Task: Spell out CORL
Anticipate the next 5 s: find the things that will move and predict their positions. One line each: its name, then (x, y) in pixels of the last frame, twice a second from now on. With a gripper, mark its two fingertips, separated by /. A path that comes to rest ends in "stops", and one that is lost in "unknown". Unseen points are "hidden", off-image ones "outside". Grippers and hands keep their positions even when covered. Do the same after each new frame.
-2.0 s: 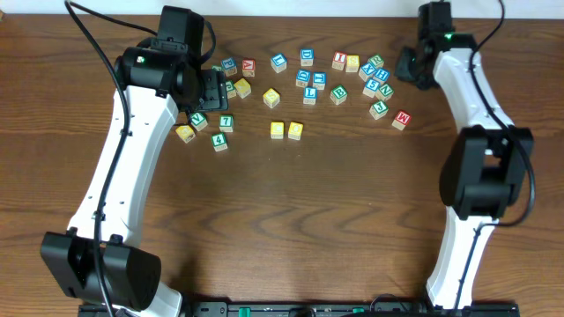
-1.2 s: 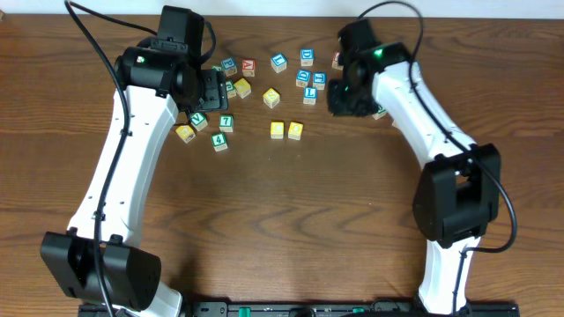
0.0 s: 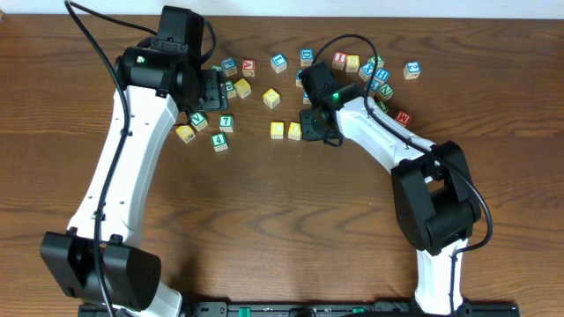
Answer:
robot's right gripper: (311, 131)/(322, 130) (311, 130)/(322, 129) (308, 93)/(326, 92) (298, 85)/(317, 86) (300, 91)/(317, 93) (300, 92)/(315, 93) (302, 92)/(312, 93) (303, 92)/(312, 93) (313, 78)/(323, 77) (331, 104)/(341, 103) (331, 122)/(343, 121)

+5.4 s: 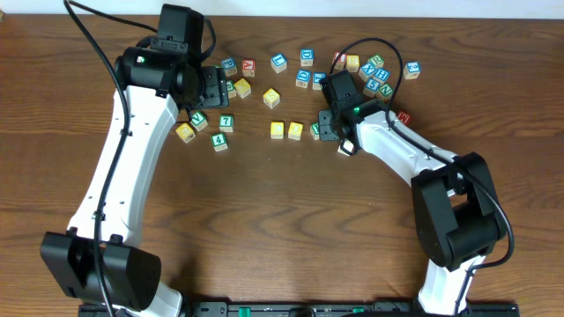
blue L block: (346, 147) (346, 147) (346, 147) (345, 146) (345, 144) (345, 141) (342, 140) (340, 139) stops
robot's right gripper: (330, 125)/(342, 124) (344, 127)/(355, 128) (349, 139)/(349, 139) (351, 147)/(351, 147) (354, 144)/(354, 144) (367, 153)/(367, 153) (354, 139)/(354, 139) (351, 131)/(351, 131) (348, 132)/(348, 132) (347, 135)/(347, 135) (353, 138)/(353, 138)

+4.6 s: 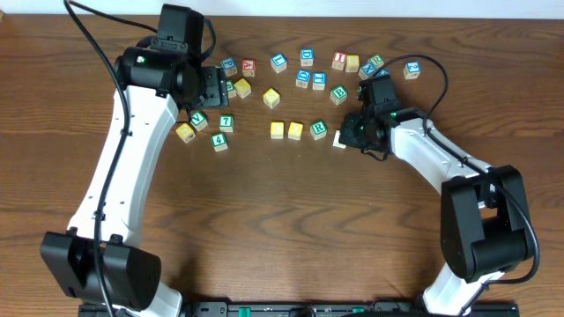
robot's right gripper: (348, 136)/(348, 136) (354, 141)/(354, 141) (349, 133)/(349, 133) (336, 130)/(336, 130) (342, 131)/(342, 131) (342, 132)/(342, 132) (344, 134)/(344, 134) (350, 147)/(350, 147) (354, 145)/(354, 145) (338, 152)/(338, 152) (341, 148)/(341, 148)

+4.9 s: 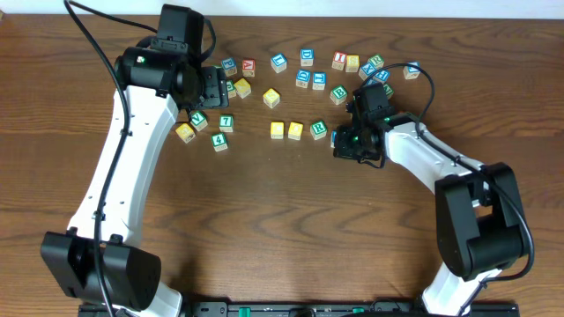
blue L block: (337, 139) (336, 134) (334, 129) (334, 129) (333, 129) (329, 129) (325, 129) stops
robot's left gripper: (179, 97)/(217, 94) (179, 97)/(217, 94) (179, 97)/(217, 94) (179, 97)/(217, 94) (179, 97)/(217, 94) (179, 97)/(217, 94) (181, 97)/(218, 94) (222, 113)/(240, 112) (248, 123)/(249, 123) (262, 126)/(263, 126) (265, 128)/(266, 128)
robot's right gripper: (340, 149)/(340, 149) (344, 138)/(345, 138) (343, 135)/(345, 135) (346, 126)/(349, 127) (344, 125)/(347, 126) (338, 121)/(341, 122) (334, 123)/(336, 124) (338, 132)/(340, 133) stops

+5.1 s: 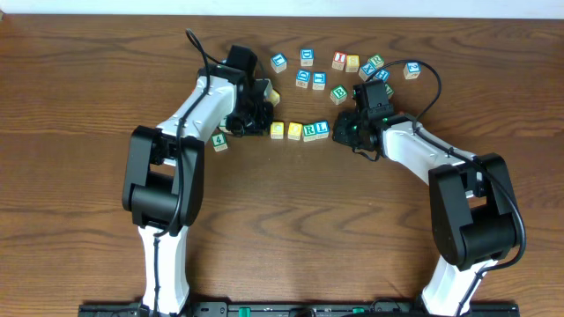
yellow C block: (277, 130) (283, 130) (285, 130) hidden hidden hidden hidden (285, 124) (285, 122) stops
robot's left gripper: (266, 132)/(267, 132) (273, 134)/(275, 134) (275, 135)/(276, 135) (286, 140)/(287, 140) (280, 138)/(281, 139) (280, 133)/(281, 133) (275, 135)/(276, 135) (272, 132)/(273, 132) (274, 128)/(276, 128) (273, 121)/(274, 122) (274, 117)/(276, 117)

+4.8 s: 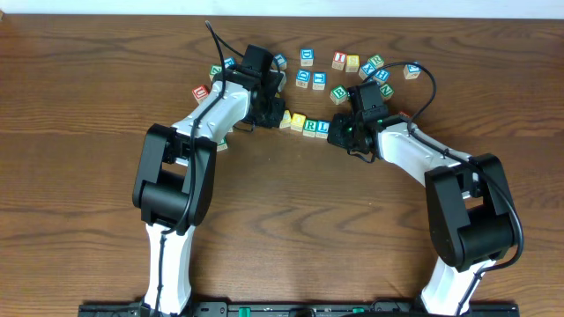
robot's left gripper: (274, 119)/(275, 119) (275, 116)/(276, 116) (278, 115)/(279, 116) (279, 120)/(280, 120) (277, 125)/(278, 125) (276, 130)/(277, 131) (267, 130)/(268, 131) (237, 101)/(239, 101) (178, 77)/(180, 77) stops
robot's right gripper: (331, 134)/(335, 136) (331, 134)/(335, 135) (331, 134)/(335, 135) (332, 134)/(335, 135) (331, 129)/(335, 131) (332, 131)/(336, 132) (335, 132)/(339, 134) (331, 129)/(339, 130) (307, 141)/(318, 141) (309, 144)/(317, 143) (312, 139)/(320, 139)

